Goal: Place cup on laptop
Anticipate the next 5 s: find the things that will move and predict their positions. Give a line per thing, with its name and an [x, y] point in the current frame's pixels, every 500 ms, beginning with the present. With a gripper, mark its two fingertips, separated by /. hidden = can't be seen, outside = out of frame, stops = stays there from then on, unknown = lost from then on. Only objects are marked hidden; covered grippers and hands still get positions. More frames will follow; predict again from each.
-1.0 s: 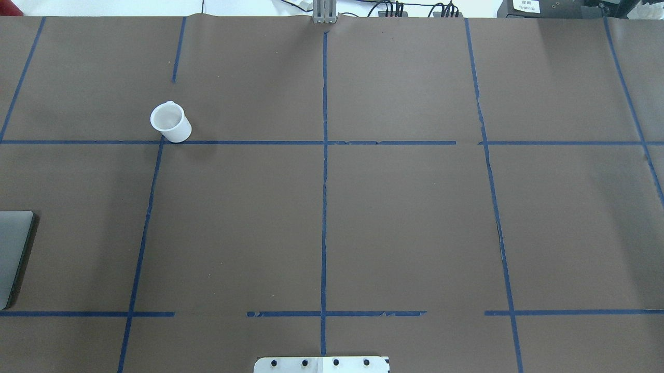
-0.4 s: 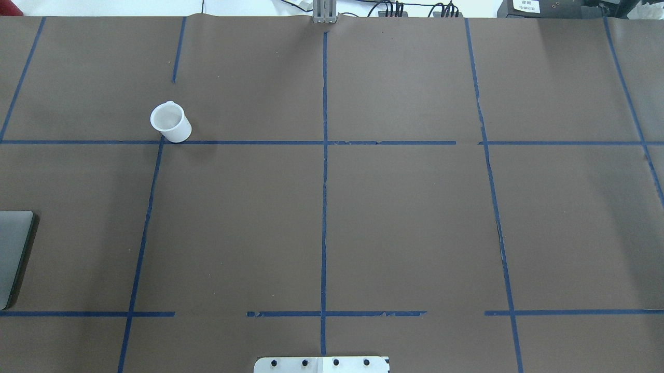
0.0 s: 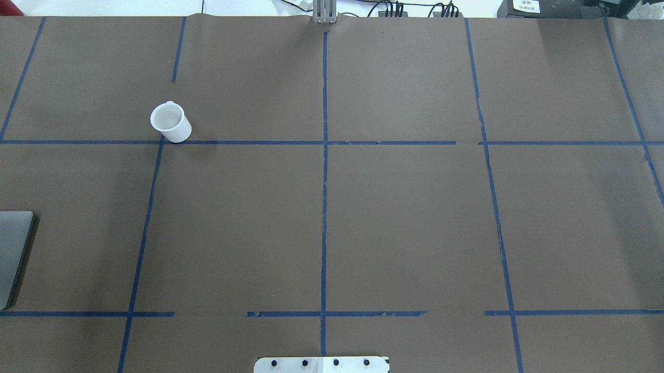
white cup: [171, 122] [171, 122] [171, 122] [171, 122] [171, 122] [172, 123] [169, 118] [137, 108] [86, 97] hidden hidden
robot's left gripper: outside outside [61, 80]/[97, 78] [135, 83]/[170, 77] [157, 101]/[190, 97] [163, 112]/[194, 108] [175, 115]/[183, 114] [154, 95]/[160, 94] [84, 86]/[90, 86] outside outside

